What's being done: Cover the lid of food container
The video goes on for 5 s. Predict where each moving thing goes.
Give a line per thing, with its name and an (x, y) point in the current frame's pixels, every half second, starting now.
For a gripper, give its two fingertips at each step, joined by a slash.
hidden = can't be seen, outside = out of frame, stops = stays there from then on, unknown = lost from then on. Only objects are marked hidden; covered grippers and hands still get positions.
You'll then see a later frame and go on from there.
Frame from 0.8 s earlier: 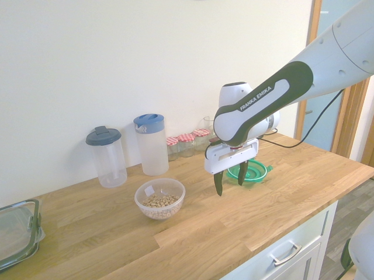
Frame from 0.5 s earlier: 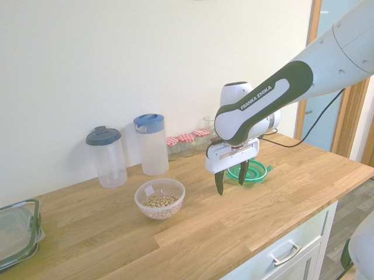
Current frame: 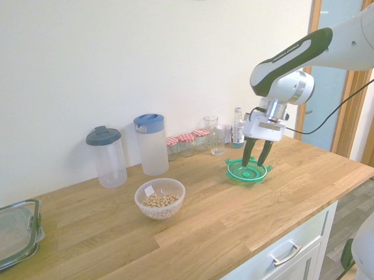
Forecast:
green round container lid: (247, 170) (247, 170) (247, 170) (247, 170) (246, 171) (245, 171) (253, 160) (260, 149) (268, 137) (258, 140) (249, 138)
robot gripper: (244, 166)/(259, 166) (255, 156)/(268, 162) (252, 158)/(264, 165) (250, 162)/(259, 167) (251, 166)/(257, 169) (252, 169)/(255, 171) (259, 158)/(262, 158) (267, 145)/(269, 143) (275, 132)/(276, 129) (264, 133)/(266, 129) (253, 129)/(256, 126)

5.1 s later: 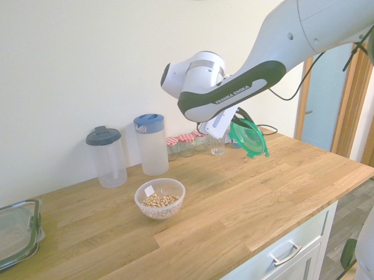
green round container lid: (248, 138) (209, 146) (184, 160) (168, 172) (165, 174) (163, 175) (162, 180) (160, 185) (160, 188) (159, 190) (158, 193)
robot gripper: (252, 128)/(255, 125) (209, 138)/(213, 134) (179, 156)/(182, 151) (161, 170)/(163, 165) (157, 173)/(160, 168) (155, 174)/(157, 169) (152, 180)/(155, 175) (150, 185)/(152, 180) (146, 192)/(149, 179) (142, 198)/(147, 176) (140, 200)/(147, 172)

